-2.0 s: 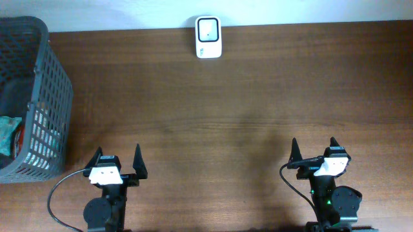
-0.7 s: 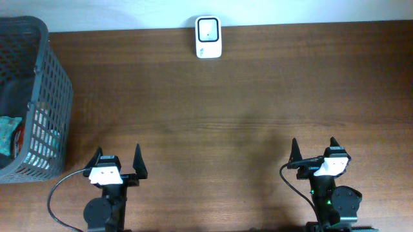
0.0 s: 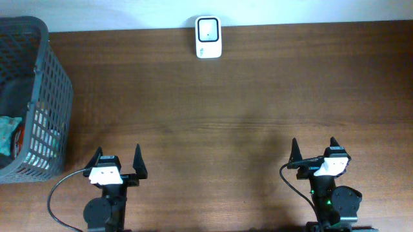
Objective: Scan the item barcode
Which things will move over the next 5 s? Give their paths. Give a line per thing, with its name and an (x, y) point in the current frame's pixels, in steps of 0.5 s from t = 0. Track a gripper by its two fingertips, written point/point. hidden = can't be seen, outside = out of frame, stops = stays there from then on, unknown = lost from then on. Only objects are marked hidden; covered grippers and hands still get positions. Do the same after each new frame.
robot's left gripper: (102, 150)/(136, 147) (102, 150)/(136, 147) (101, 149)/(136, 146) (91, 138)/(133, 142) (58, 149)/(116, 153) (73, 71)/(128, 87) (25, 18)/(86, 23) outside outside outside outside/(18, 104)

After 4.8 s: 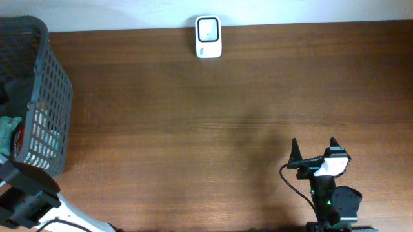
white tube with gold cap: (41, 137) (41, 137) (41, 137) (41, 137) (41, 137) (41, 137) (41, 137) (26, 117) (8, 92) (34, 63) (89, 30)
robot's left gripper: outside/(9, 95) outside/(25, 112) outside/(24, 112) (8, 133)/(37, 121) (17, 135)/(41, 124) (21, 139)/(43, 127) (34, 141)/(45, 135) (41, 144)/(45, 142) (6, 101)/(7, 100) outside outside

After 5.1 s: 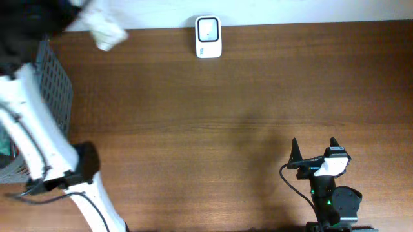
white tube with gold cap: (100, 23) (207, 61) (227, 92) (225, 101) stops
robot's left gripper: outside (208, 49)/(210, 49) (228, 90)/(230, 90) (225, 101)/(237, 100) (133, 9)/(158, 1) outside outside outside/(16, 92) (0, 123)/(29, 101) (17, 134)/(44, 114) (20, 136)/(47, 115)

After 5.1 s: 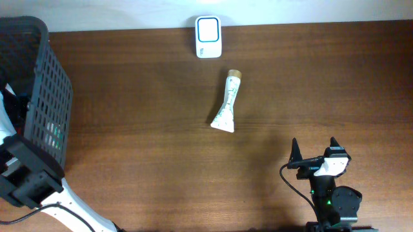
small teal tissue pack: (53, 136) (53, 136) (53, 136) (54, 138) (56, 144) hidden hidden hidden (62, 14) (95, 35) (151, 69)
robot's left gripper: (21, 136)/(47, 115) (21, 136)/(48, 116) (24, 139)/(51, 119) (36, 139)/(56, 124) (40, 149)/(63, 132) (47, 155)/(48, 154) outside outside outside (121, 21)/(123, 21) (189, 69)/(191, 69)

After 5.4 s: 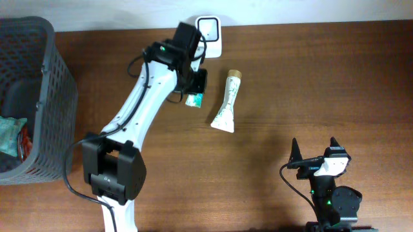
red snack bar: (25, 143) (25, 143) (25, 143) (25, 143) hidden hidden hidden (3, 76) (89, 63) (176, 51) (193, 73)
robot's left gripper: (197, 91)/(198, 91) (187, 91)/(205, 91) (16, 27)/(55, 8) outside (14, 145)/(38, 126) (25, 164)/(45, 146) (41, 149)/(41, 149) outside (62, 9)/(62, 9) (180, 54)/(180, 54) (220, 90)/(220, 90)

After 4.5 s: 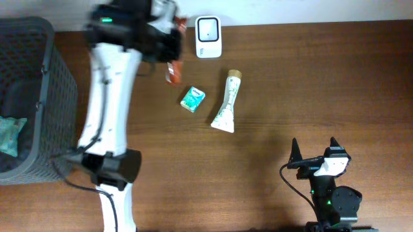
red snack bar: (176, 51) (193, 73) (211, 95) (214, 100) stops
green soft pouch: (10, 135) (10, 135) (10, 135) (10, 135) (10, 135) (10, 135) (10, 135) (11, 134) (11, 117) hidden (158, 21)
robot's left gripper: (180, 54)/(180, 54) (220, 90)/(220, 90) (209, 91)/(222, 91) (140, 17)/(174, 14) outside/(8, 44) outside outside/(11, 130) (0, 139)/(22, 135) (21, 136)/(23, 136) outside (102, 1)/(105, 0)

